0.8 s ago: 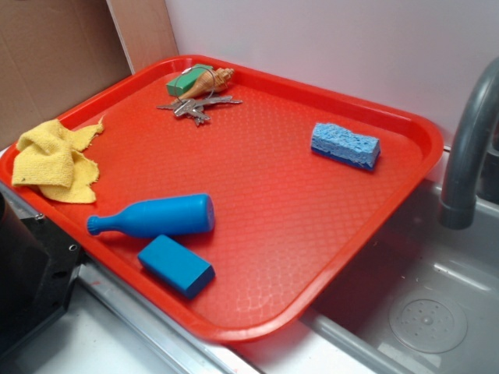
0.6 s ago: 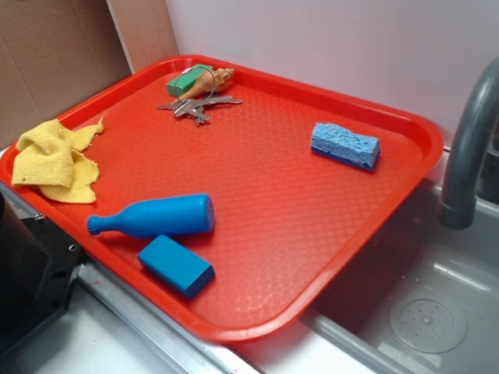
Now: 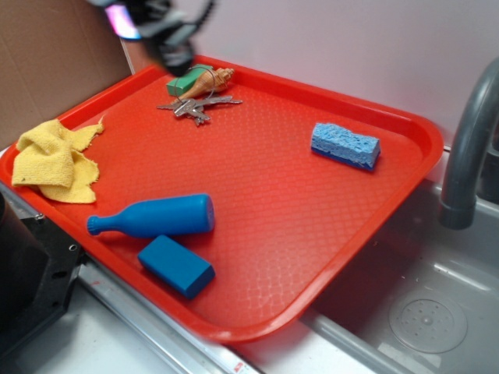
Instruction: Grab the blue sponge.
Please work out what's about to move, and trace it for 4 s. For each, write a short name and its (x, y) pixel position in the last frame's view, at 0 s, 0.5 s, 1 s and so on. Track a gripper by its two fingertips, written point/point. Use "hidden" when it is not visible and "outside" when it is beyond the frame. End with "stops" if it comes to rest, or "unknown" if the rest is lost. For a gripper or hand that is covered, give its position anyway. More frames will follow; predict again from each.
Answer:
blue sponge: (345, 146) (345, 146) (345, 146) (345, 146) (345, 146) (344, 149) (316, 124) (242, 70) (162, 26)
robot's right gripper: (149, 41)/(185, 66) (198, 51)/(234, 76) (302, 81)/(319, 121) (380, 88)/(360, 136) (363, 105)/(334, 144) (367, 140)/(339, 181) (350, 137)/(336, 165) (236, 25)/(237, 57) (181, 22)/(202, 40)

